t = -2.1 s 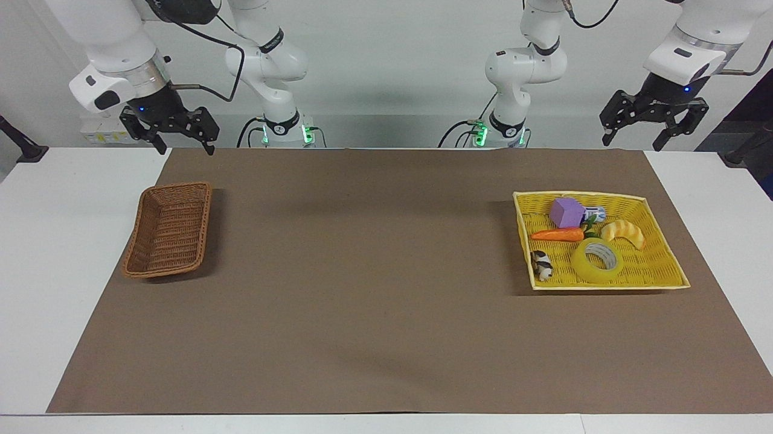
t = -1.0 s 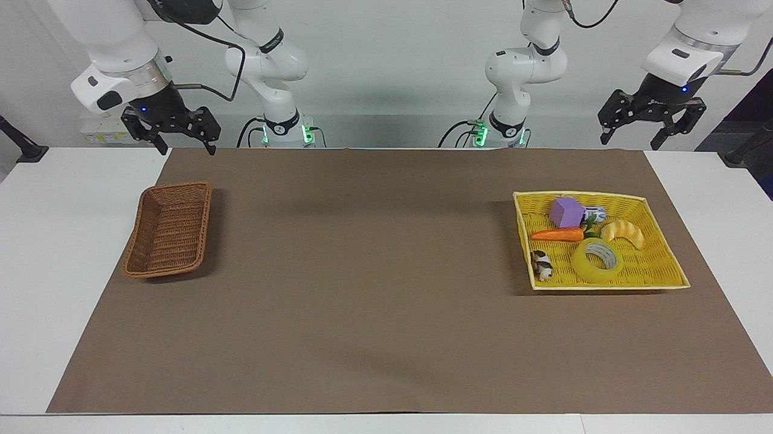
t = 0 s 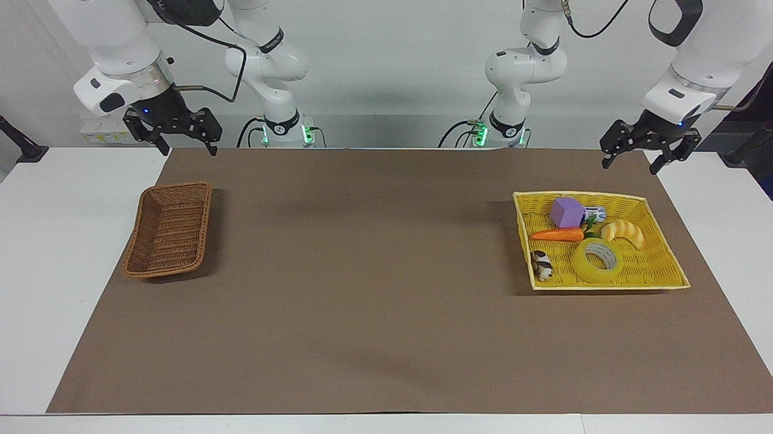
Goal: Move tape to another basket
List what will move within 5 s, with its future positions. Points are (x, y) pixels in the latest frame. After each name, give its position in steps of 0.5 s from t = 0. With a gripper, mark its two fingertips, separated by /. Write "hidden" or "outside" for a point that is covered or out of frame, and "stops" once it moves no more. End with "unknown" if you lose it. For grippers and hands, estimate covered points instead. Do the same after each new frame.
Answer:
yellow tape roll: (597, 260) (597, 260) (597, 260) (597, 260) (597, 260) (595, 258) (591, 254) (580, 249) (545, 237) (483, 233) (448, 229)
robot's left gripper: (609, 170)/(653, 175) (616, 201)/(657, 205) (617, 226)/(655, 230) (617, 248)/(651, 250) (599, 252)/(631, 254) (601, 256)/(617, 257) (608, 258)/(616, 258) (605, 252)/(613, 253) (556, 241)/(564, 243) (497, 238)/(505, 239) (459, 232)/(466, 234)
robot's right gripper: (168, 152)/(213, 152) (169, 152)/(213, 152) (169, 152)/(213, 152) (169, 152)/(213, 152) (169, 152)/(213, 152) (171, 152)/(215, 152) (175, 152)/(218, 152) (184, 163)/(226, 162) (233, 192)/(269, 187) (286, 202)/(317, 191) (339, 204)/(370, 189)

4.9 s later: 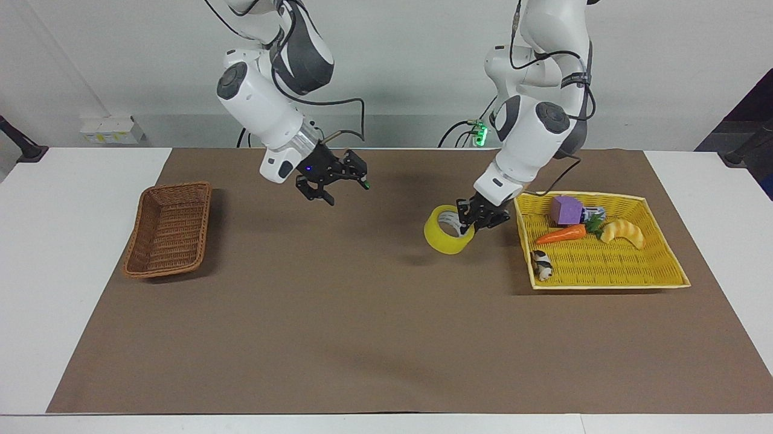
yellow tape roll: (449, 229) (426, 223) (400, 219) (386, 221) (385, 219) (379, 215) (334, 218) (298, 209) (240, 202) (185, 198) (163, 199)
robot's left gripper: (463, 234)/(470, 235) (427, 224)/(434, 225) (404, 217)/(411, 219) (400, 223)/(408, 225) (400, 223)/(407, 224) (403, 224)/(433, 229) (450, 231)/(484, 235) (525, 218)/(565, 225) (577, 178)/(623, 186) (583, 150)/(630, 157) (580, 143)/(626, 150)
robot's right gripper: (334, 203)/(365, 188) (358, 215)/(390, 203) (360, 225)/(392, 215) (371, 225)/(380, 223) (376, 224)/(377, 224) (371, 217)/(371, 217) (328, 220)/(328, 220) (293, 210)/(293, 210) (233, 202)/(234, 202) (163, 192)/(163, 192) (155, 200)/(156, 200)

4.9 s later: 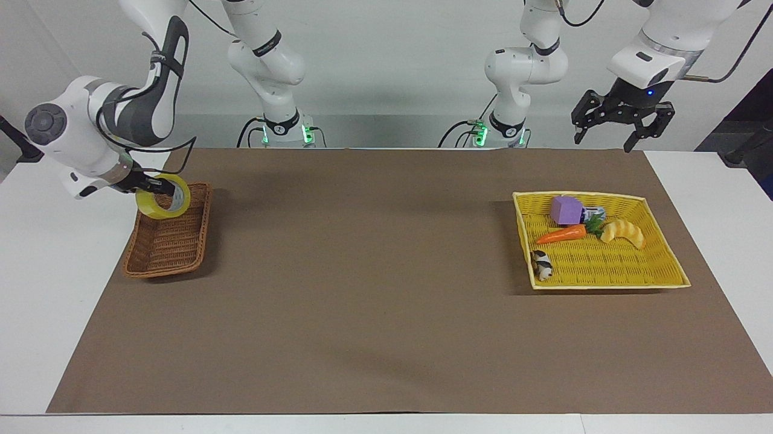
robot's right gripper: (155, 196)/(155, 196) (145, 205)/(165, 205) (136, 204)/(172, 205) (136, 205)/(170, 207) (134, 214)/(167, 213) (140, 226)/(180, 227) (160, 222)/(202, 226) (157, 205)/(200, 210) (158, 173)/(201, 176) (159, 145)/(203, 146) (159, 145)/(204, 146)

